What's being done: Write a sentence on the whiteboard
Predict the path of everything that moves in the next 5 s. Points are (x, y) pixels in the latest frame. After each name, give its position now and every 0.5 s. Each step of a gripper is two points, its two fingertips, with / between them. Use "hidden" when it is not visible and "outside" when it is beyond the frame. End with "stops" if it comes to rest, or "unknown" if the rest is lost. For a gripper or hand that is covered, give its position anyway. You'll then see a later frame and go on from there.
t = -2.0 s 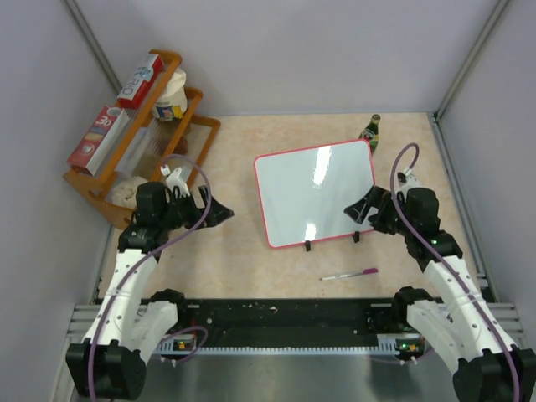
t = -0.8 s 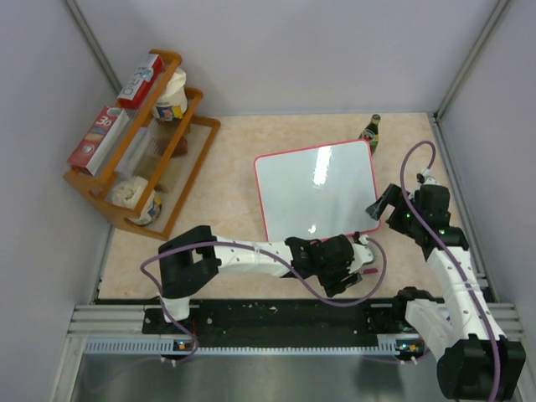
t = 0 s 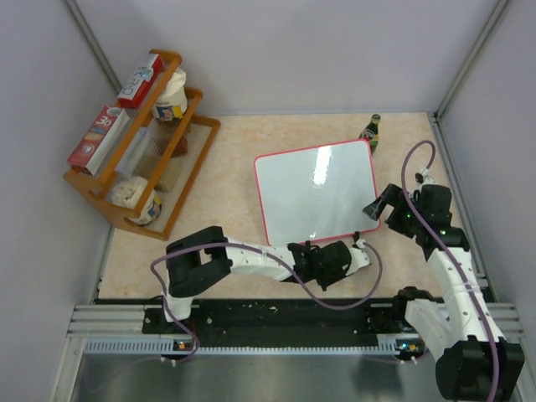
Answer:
white marker with magenta cap: hidden (325, 226) (286, 202) (290, 208) (294, 204) (296, 203) (295, 200) (297, 202) (300, 206) (308, 211) (315, 216)
robot's left gripper: (333, 276)/(333, 276) (311, 238)/(311, 238) (276, 215)/(276, 215) (281, 221)/(281, 221) (276, 217)/(285, 230) (283, 225)/(283, 225) (281, 221)/(281, 221) (283, 228)/(283, 228) (284, 231)/(284, 231) (284, 231)/(284, 231) (280, 222)/(284, 239)
robot's right gripper: (365, 209)/(389, 221) (357, 182)/(375, 185) (298, 205)/(306, 200) (283, 207)/(284, 205) (287, 202)/(288, 202) (290, 200)/(290, 200) (310, 197)/(323, 192) (303, 212)/(305, 200) (293, 209)/(293, 204) (290, 211)/(290, 211) (292, 213)/(293, 212)

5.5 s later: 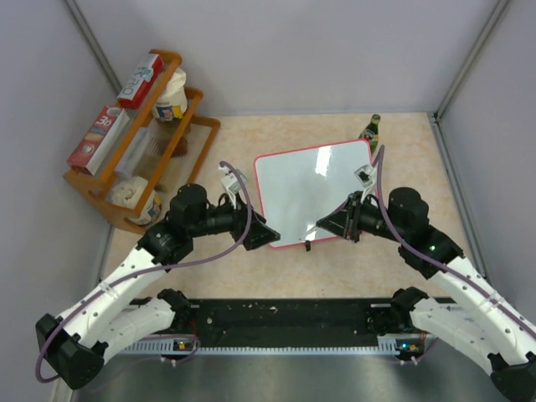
white marker with magenta cap: (323, 220) (335, 231) (332, 220) (334, 215) (330, 213) (327, 211) (324, 210) (329, 208) (334, 205) (329, 194) (322, 177)
pink-framed whiteboard: (317, 193) (317, 193) (317, 193) (317, 193) (317, 193) (317, 193) (318, 193) (324, 198) (331, 204) stops
robot's left gripper: (266, 220)/(279, 234) (253, 221)/(273, 229) (236, 211)/(257, 214) (236, 209)/(252, 209) (244, 205)/(256, 207) (259, 208)/(267, 209) (274, 204)/(274, 205) (277, 208)/(277, 208) (286, 217)/(286, 217) (284, 222)/(284, 222) (284, 222)/(284, 222)
robot's right gripper: (317, 221)/(318, 221) (329, 232)/(330, 232) (324, 217)/(325, 217) (327, 215)/(328, 215) (325, 215)/(327, 215) (315, 212)/(316, 211) (314, 210)/(315, 209) (318, 208)/(319, 207) (324, 206)/(325, 205) (315, 194)/(317, 194) (309, 176)/(310, 175)

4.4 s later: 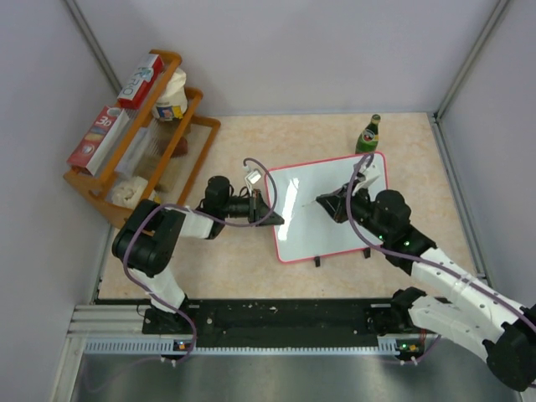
white marker with magenta cap: (330, 196) (323, 180) (317, 170) (315, 168) (315, 171) (317, 176) (320, 182) (317, 171) stops
robot's right gripper: (318, 197)/(319, 196) (310, 178)/(311, 177) (304, 168)/(305, 167) (300, 166)/(301, 166) (300, 168)/(302, 167) (303, 176)/(305, 175) (306, 181)/(308, 180) (304, 169)/(305, 168) (302, 171)/(303, 171) (303, 174)/(305, 173) (307, 172)/(308, 171)

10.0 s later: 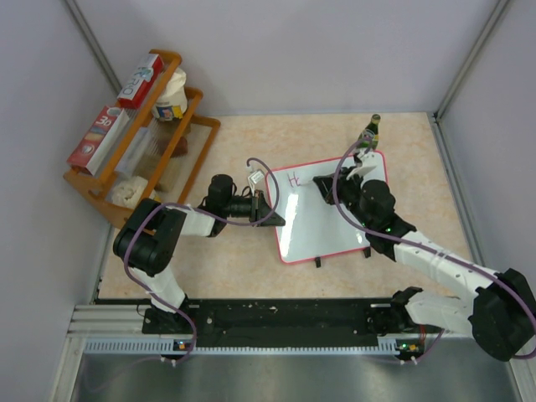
white marker with magenta cap: (328, 177) (328, 170) (330, 170) (332, 170) (334, 175) (337, 183) (337, 178) (334, 172) (334, 171) (337, 171) (339, 173)
robot's right gripper: (317, 177)/(318, 176) (316, 169)/(317, 169) (322, 166)/(323, 165) (321, 167)/(323, 167) (322, 173)/(323, 173) (325, 185)/(326, 185) (325, 179)/(327, 179) (321, 172)/(322, 172) (323, 169)/(324, 169) (326, 168)/(327, 168) (328, 172)/(329, 172)

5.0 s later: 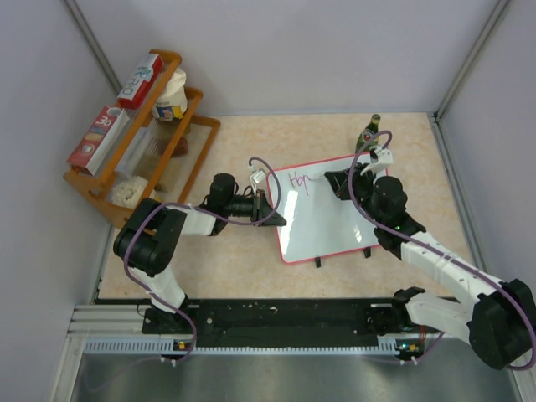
white marker with magenta cap: (339, 173) (335, 174) (340, 172) (341, 172) (343, 171) (345, 170) (344, 168) (342, 171) (343, 176) (347, 173) (353, 166)
robot's right gripper: (328, 172)/(329, 172) (323, 173)/(324, 173) (328, 171)/(330, 171) (331, 171)/(332, 171) (333, 170)/(334, 171) (335, 169)/(336, 170) (333, 165)/(334, 165) (330, 169)/(331, 169) (333, 175)/(334, 176) (335, 173)/(337, 173) (343, 164)/(344, 164)

